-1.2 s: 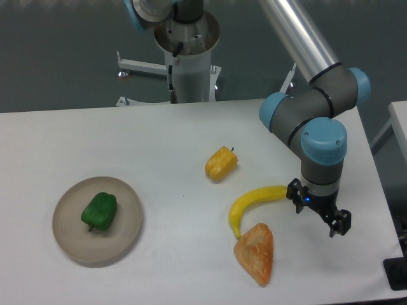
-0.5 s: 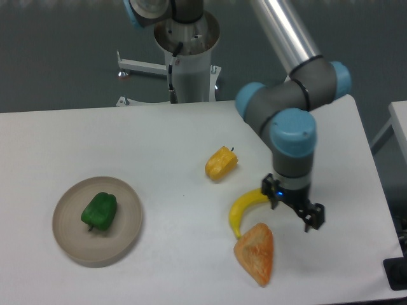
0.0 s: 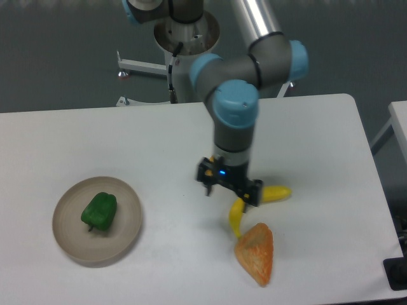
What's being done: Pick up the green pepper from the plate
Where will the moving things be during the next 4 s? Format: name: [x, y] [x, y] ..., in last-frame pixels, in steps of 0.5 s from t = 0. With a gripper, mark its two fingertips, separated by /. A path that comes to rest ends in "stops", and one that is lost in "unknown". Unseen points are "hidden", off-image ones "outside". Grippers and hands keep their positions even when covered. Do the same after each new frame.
green pepper: [99, 211] [99, 211] [99, 211] [98, 211] [97, 212] [103, 214] [129, 219] [186, 220] [244, 217]
gripper: [244, 208]/[211, 193] [174, 193]/[140, 182] [133, 199]/[100, 189] [120, 206]/[88, 194] [114, 211]/[83, 199] [103, 211]/[92, 206] [113, 213]/[102, 208] [199, 221]/[187, 215] [260, 217]/[249, 210]

